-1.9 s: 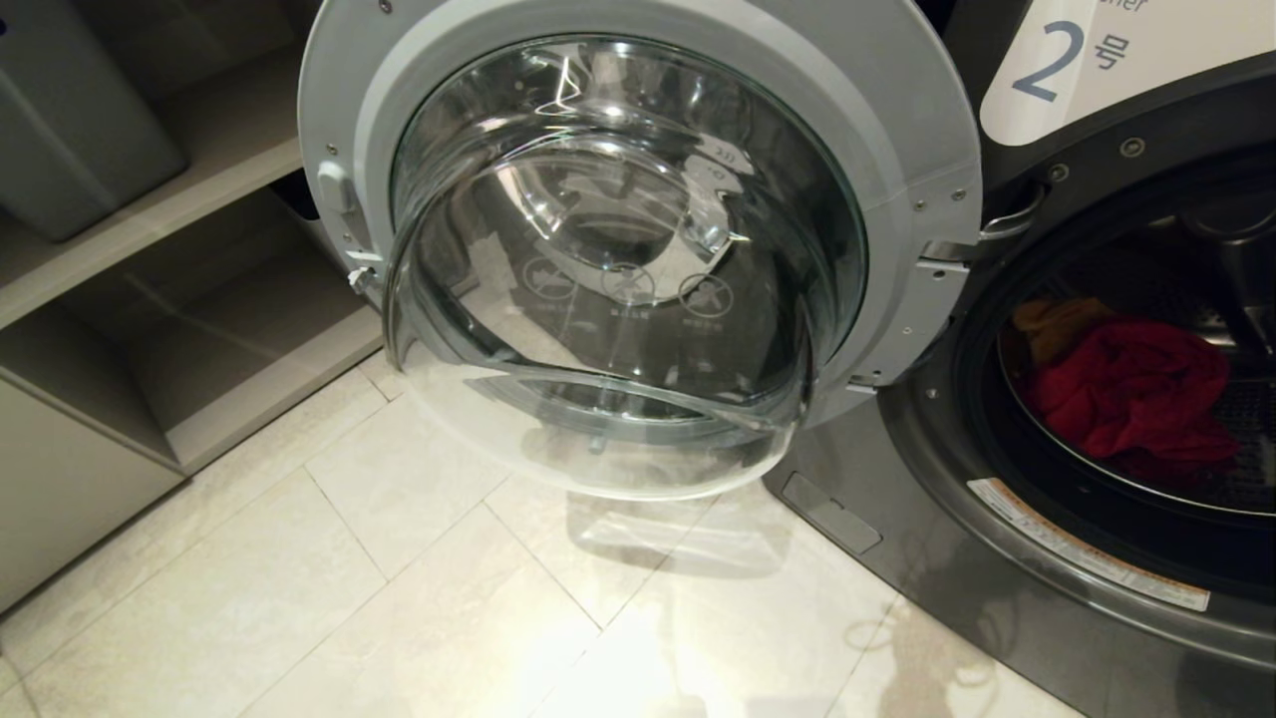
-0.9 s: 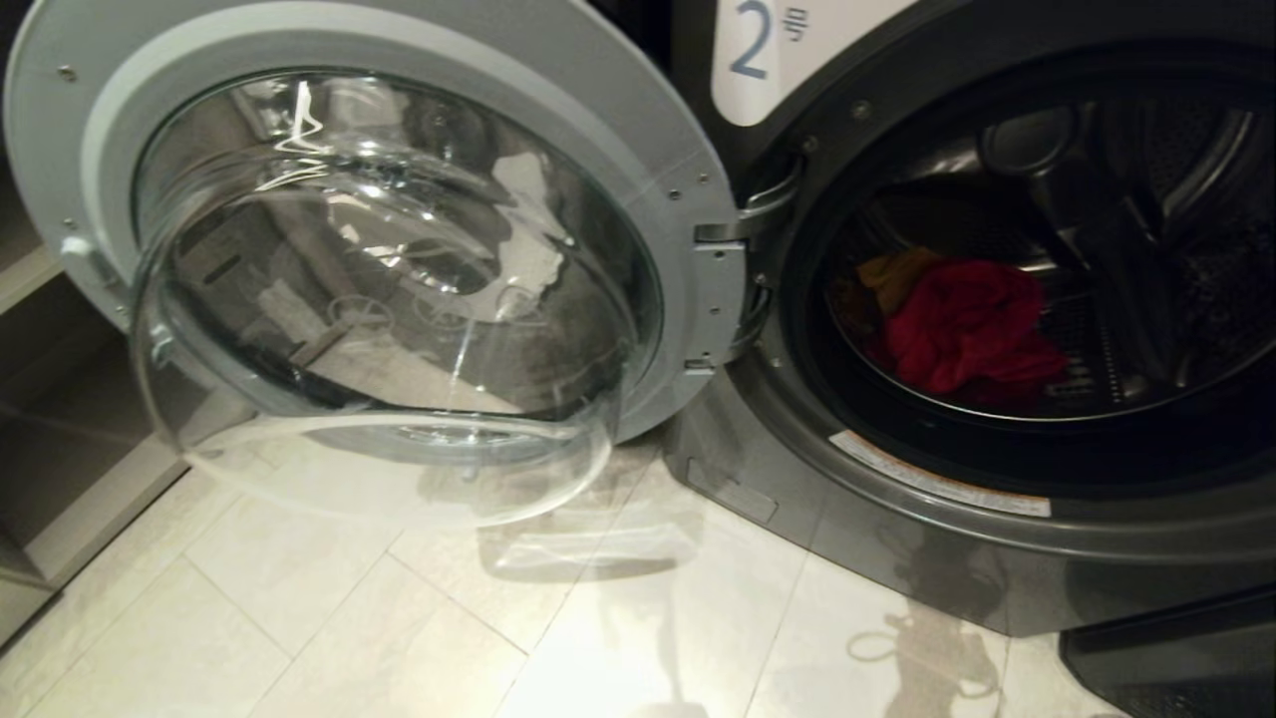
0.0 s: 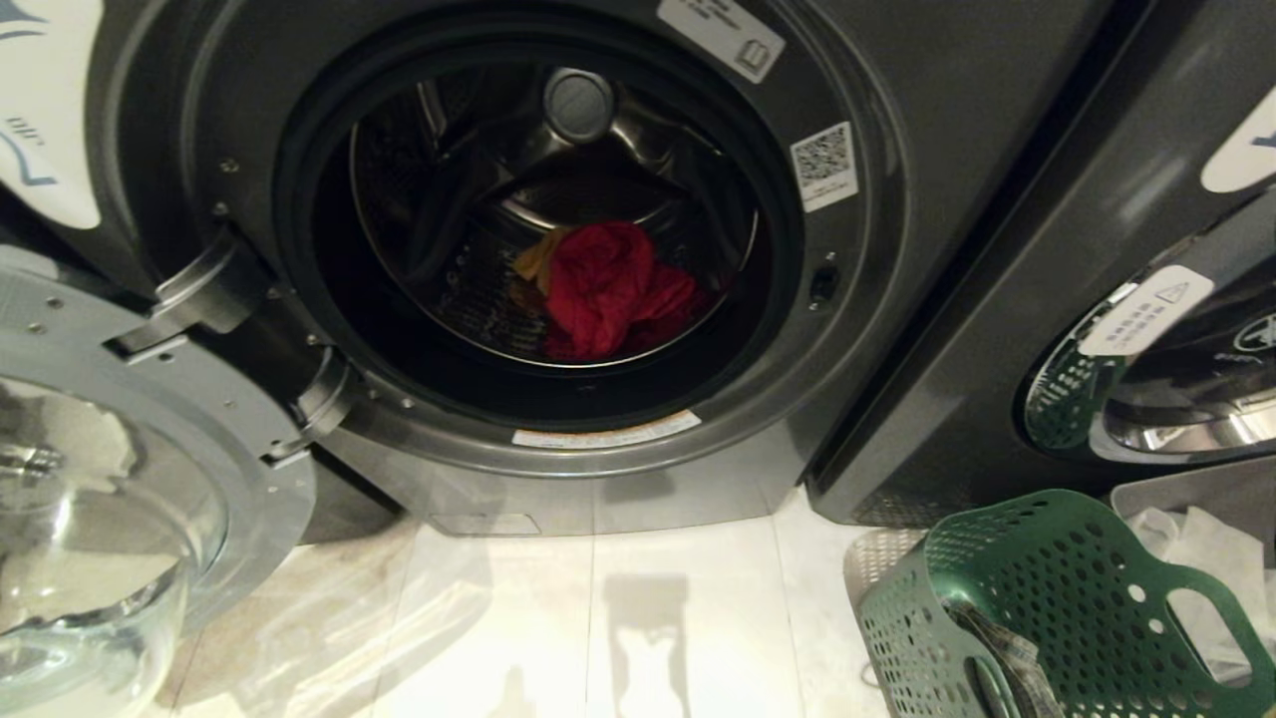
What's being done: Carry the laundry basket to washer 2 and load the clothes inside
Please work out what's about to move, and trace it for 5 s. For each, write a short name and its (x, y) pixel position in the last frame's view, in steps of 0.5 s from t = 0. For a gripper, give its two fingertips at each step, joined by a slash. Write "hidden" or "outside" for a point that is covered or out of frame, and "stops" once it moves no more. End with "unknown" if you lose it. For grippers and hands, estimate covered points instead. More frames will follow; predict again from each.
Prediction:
gray denim shorts: (1021, 678) (1010, 672) (1003, 668) (1003, 668) (1003, 668) (1003, 668) (1003, 668) (1003, 668) (1005, 662) (1021, 659) (1077, 650)
right gripper: outside outside (1133, 701)/(1162, 603) (1054, 696)/(1095, 621) (1009, 684)/(1055, 613) (973, 674)/(1021, 608) (965, 669)/(1003, 613) (975, 653)/(993, 625) (993, 649)/(1005, 633) (1045, 658)/(1057, 642) outside

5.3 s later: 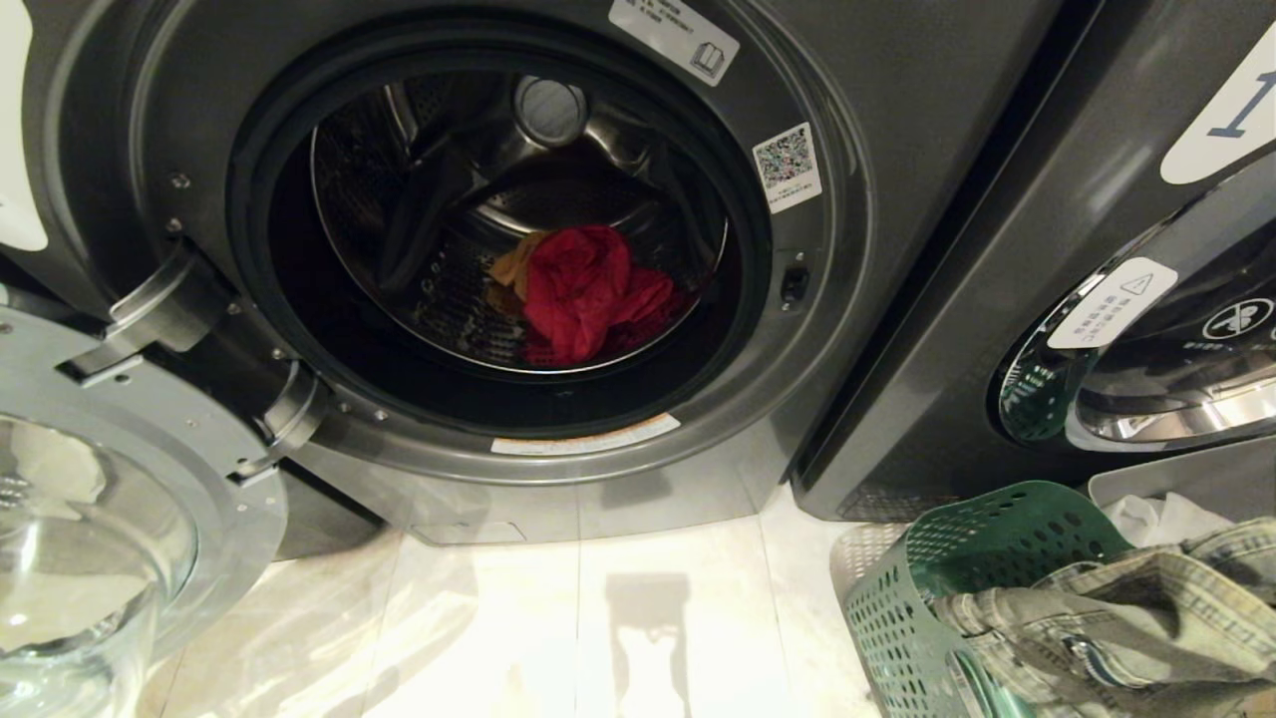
gray denim shorts: (1132, 638) (1187, 615) (1151, 605) (1155, 596) (1132, 590) (1106, 595) (1083, 575) (1062, 541) (1035, 519) (1022, 498) (1014, 470)
right gripper: outside outside outside outside outside outside outside (1202, 471)/(1214, 449) (1128, 413)/(1140, 393) (1059, 379)/(1071, 361) (992, 326)/(1004, 310)

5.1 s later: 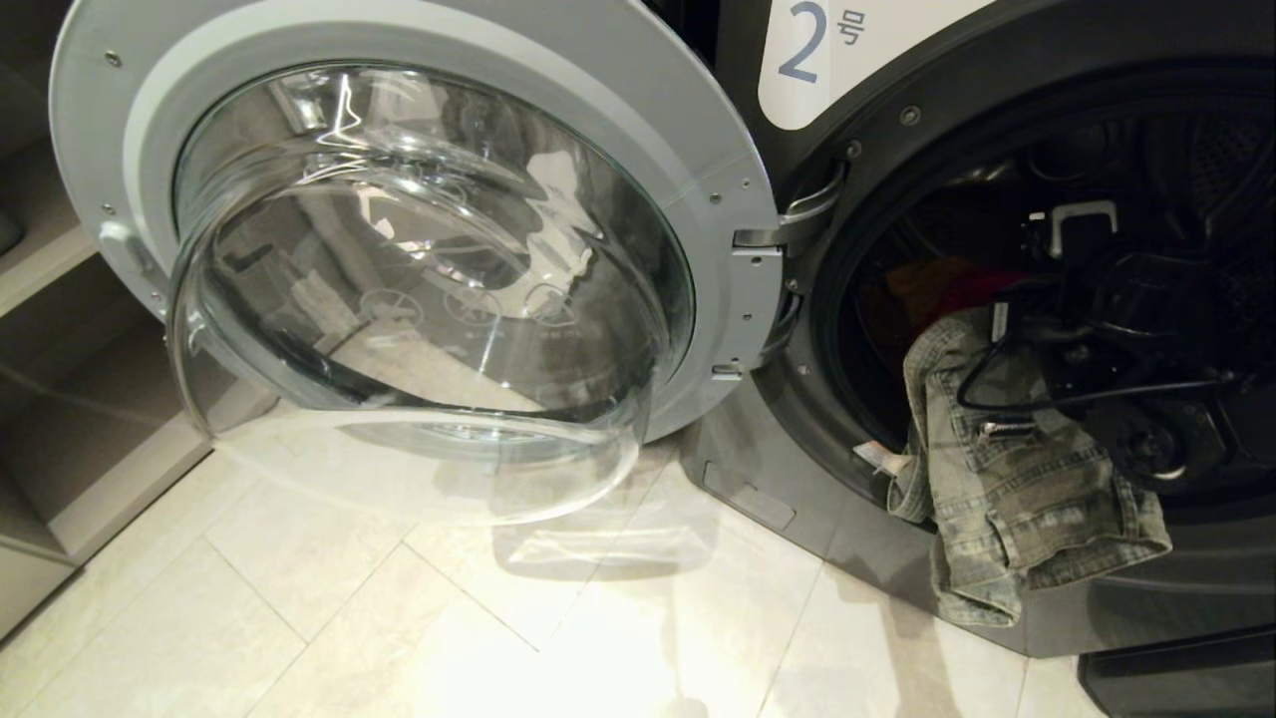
gray denim shorts: (1013, 467) (1017, 405) (1016, 364) (1005, 342) (995, 336) (986, 334) stops
right gripper: (983, 319)/(995, 303) (935, 288)/(947, 272) (944, 259)/(956, 243) (950, 247)/(964, 230) (943, 266)/(970, 237) (935, 346)/(980, 276) (954, 402)/(998, 305) (966, 390)/(1011, 293) (952, 349)/(996, 286) (947, 349)/(992, 290) (941, 349)/(988, 294)

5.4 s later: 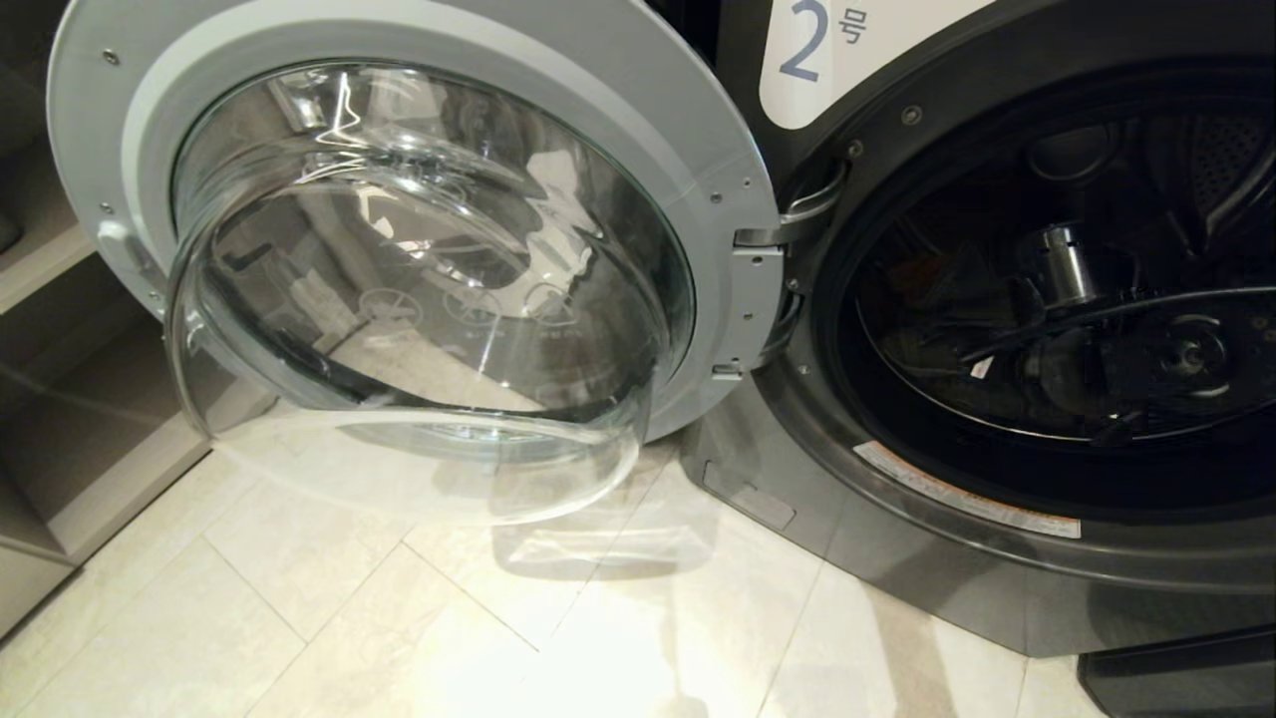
gray denim shorts: (981, 341) (981, 341) (981, 341) (981, 341) (981, 341) (981, 341) (981, 341) (956, 335) (902, 321) (740, 300) (708, 297)

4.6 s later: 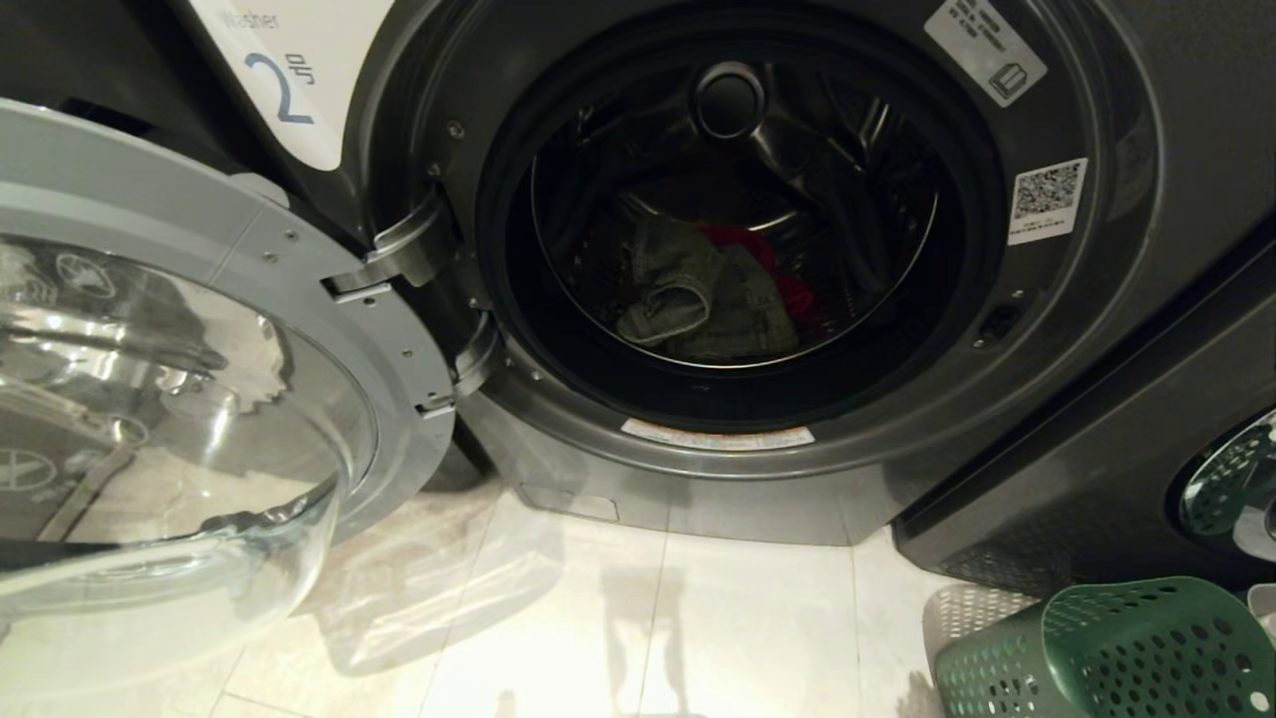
gray denim shorts: (704, 295) (709, 297) (708, 303) (703, 334) (698, 366) (697, 379) (694, 373) (692, 351) stops

